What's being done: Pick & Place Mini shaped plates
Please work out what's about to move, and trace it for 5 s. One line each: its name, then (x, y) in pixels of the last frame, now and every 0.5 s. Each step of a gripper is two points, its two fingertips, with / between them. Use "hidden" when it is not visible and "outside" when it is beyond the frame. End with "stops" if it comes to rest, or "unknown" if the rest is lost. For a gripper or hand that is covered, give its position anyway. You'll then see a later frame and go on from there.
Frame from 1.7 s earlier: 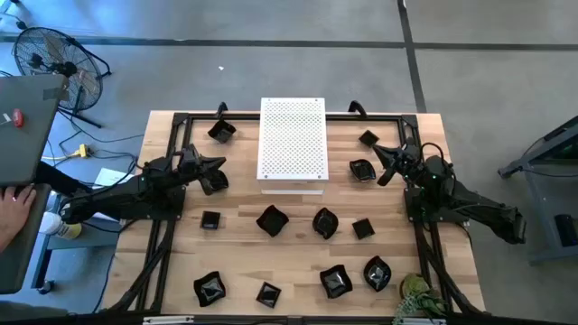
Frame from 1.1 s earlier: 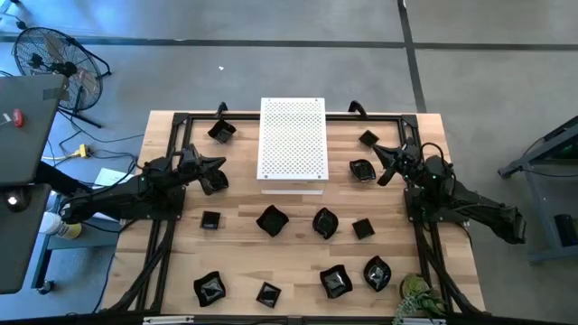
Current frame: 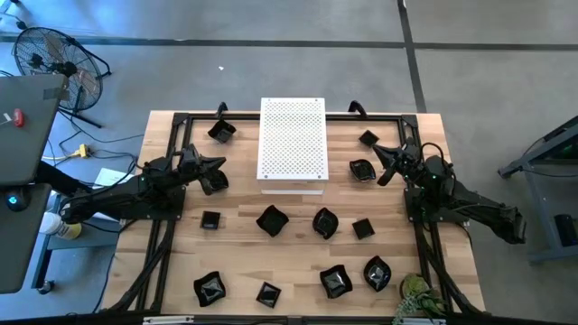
black leaf-shaped mini plate: (362, 170) (362, 170) (362, 170) (362, 170) (362, 170) (362, 170) (362, 170) (362, 170) (359, 169) (359, 150) (325, 122)
robot's left gripper: (226, 160)/(226, 160) (226, 160)/(226, 160) (226, 159)/(226, 159) (224, 154)/(224, 154) (223, 153)/(223, 153) (219, 148)/(219, 148) stops
robot's right gripper: (373, 147)/(373, 146) (373, 147)/(373, 146) (373, 147)/(373, 146) (391, 128)/(392, 128) (389, 124)/(390, 124) (369, 142)/(372, 142) (364, 159)/(369, 157) (364, 166)/(366, 165) (364, 162)/(364, 162) (366, 146)/(367, 146) (333, 106)/(333, 106)

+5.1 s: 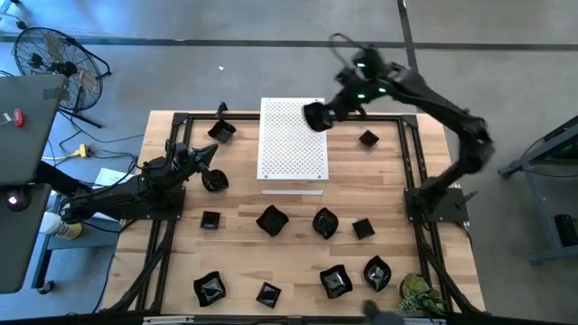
black leaf-shaped mini plate: (317, 116) (300, 128) (292, 135) stops
robot's right gripper: (321, 110)/(321, 110) (301, 120)/(301, 120) (296, 128)/(296, 128) (294, 123)/(295, 120) (329, 115)/(329, 115) (355, 128)/(355, 128) (375, 139)/(379, 141) (373, 143)/(377, 146) (362, 172)/(365, 172) (358, 209)/(359, 205) (361, 223)/(361, 216)

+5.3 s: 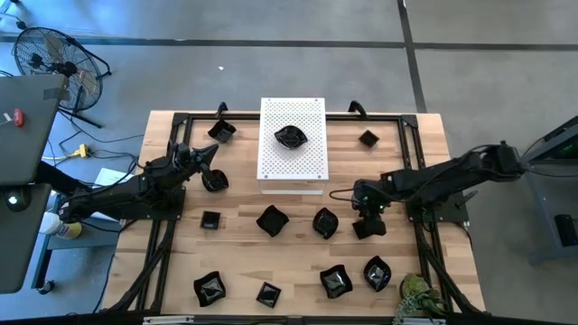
small black square plate: (363, 228) (363, 228) (355, 227) (346, 201) (336, 175) (318, 142) (294, 105) (290, 101) (292, 106) stops
robot's right gripper: (360, 224)/(359, 218) (360, 223)/(360, 220) (356, 222)/(356, 221) (351, 215)/(351, 215) (348, 185)/(348, 185) (317, 117)/(317, 117) (298, 97)/(298, 97) (298, 106)/(298, 106) (300, 108)/(300, 108) (299, 109)/(301, 110) (306, 123)/(309, 122)

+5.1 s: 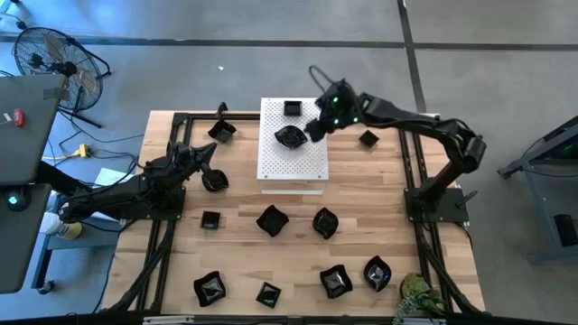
robot's left gripper: (217, 145)/(217, 145) (217, 145)/(217, 145) (218, 147)/(218, 147) (218, 147)/(218, 147) (218, 147)/(218, 147) (220, 149)/(220, 149) (223, 157)/(223, 157) (231, 195)/(231, 195) (223, 227)/(223, 228) (213, 242)/(214, 245) (213, 265)/(214, 269)
robot's right gripper: (304, 131)/(307, 130) (303, 135)/(306, 133) (300, 135)/(302, 134) (302, 128)/(302, 128) (303, 125)/(303, 125) (302, 115)/(303, 113) (314, 126)/(314, 126) (335, 113)/(335, 113) (337, 113)/(337, 113) (334, 118)/(334, 118) (332, 121)/(332, 120)

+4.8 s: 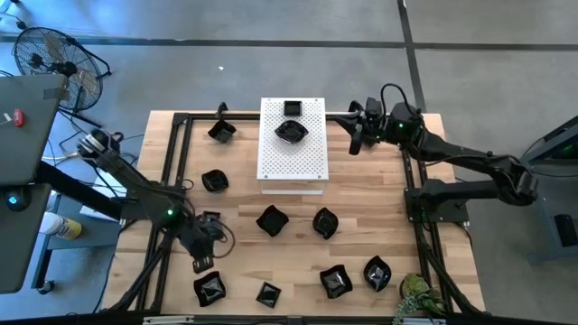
black wavy-edged square plate: (210, 289) (210, 289) (210, 291) (211, 292) (212, 292) (224, 276) (247, 225) (273, 169) (284, 157) (288, 157) (290, 156)
robot's left gripper: (212, 253)/(213, 256) (212, 268)/(213, 271) (209, 271)/(212, 280) (212, 272)/(214, 279) (212, 277)/(213, 278) (214, 274)/(214, 274) (243, 206)/(243, 206) (262, 153)/(262, 153) (276, 148)/(276, 148) stops

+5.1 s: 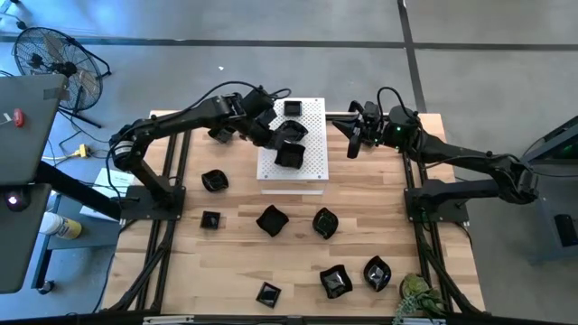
robot's left gripper: (278, 146)/(280, 147) (272, 151)/(272, 151) (280, 135)/(280, 135) (256, 125)/(256, 125) (254, 119)/(254, 119) (251, 118)/(251, 118) (253, 132)/(253, 132) (255, 139)/(255, 139) stops
robot's right gripper: (332, 122)/(332, 121) (332, 122)/(332, 121) (332, 123)/(332, 123) (338, 123)/(338, 123) (335, 135)/(335, 135) (335, 151)/(335, 151) (342, 190)/(342, 189) (344, 212)/(348, 211) (345, 209)/(350, 209) (331, 212)/(335, 208) (327, 214)/(328, 213)

